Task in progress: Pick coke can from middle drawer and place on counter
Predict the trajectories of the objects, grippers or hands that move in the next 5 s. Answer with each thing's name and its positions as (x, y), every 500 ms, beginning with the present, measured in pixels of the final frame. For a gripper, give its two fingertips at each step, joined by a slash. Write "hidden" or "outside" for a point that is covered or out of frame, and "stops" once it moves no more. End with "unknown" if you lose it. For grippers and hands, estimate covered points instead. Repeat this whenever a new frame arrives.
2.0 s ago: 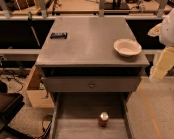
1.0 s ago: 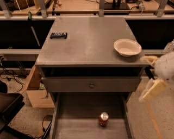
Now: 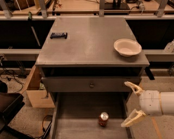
robot gripper: (125, 83)/(122, 125) (123, 85)/(120, 127) (118, 90)/(116, 130) (113, 97)/(113, 134) (108, 102)/(110, 136) (104, 103)/(106, 136) (102, 103)/(103, 134) (100, 102)/(102, 132) (99, 101)/(100, 129) (100, 103)/(101, 130) (101, 105)/(102, 130)

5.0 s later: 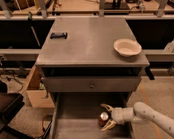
red coke can: (104, 119) (104, 119) (104, 119) (103, 119) (103, 119) (110, 116) (121, 109) (125, 103) (126, 93) (123, 63) (119, 34)
robot gripper: (101, 105)/(102, 130) (98, 110)/(99, 124) (98, 112)/(98, 122) (98, 113)/(98, 121) (98, 113)/(97, 121) (105, 109)/(105, 117) (115, 100)/(115, 109) (119, 93)/(119, 102) (120, 83)/(120, 92) (116, 50)/(116, 58) (113, 18)/(112, 25)

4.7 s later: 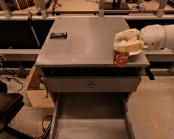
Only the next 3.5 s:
red coke can: (122, 53) (116, 26) (100, 19) (87, 24) (85, 33) (83, 40) stops
robot gripper: (115, 39)/(115, 46) (110, 9)/(109, 15) (95, 2)/(94, 6) (82, 8)/(81, 12) (79, 19)/(78, 23) (76, 26)/(75, 30) (76, 26)/(75, 29) (75, 25)/(74, 29)

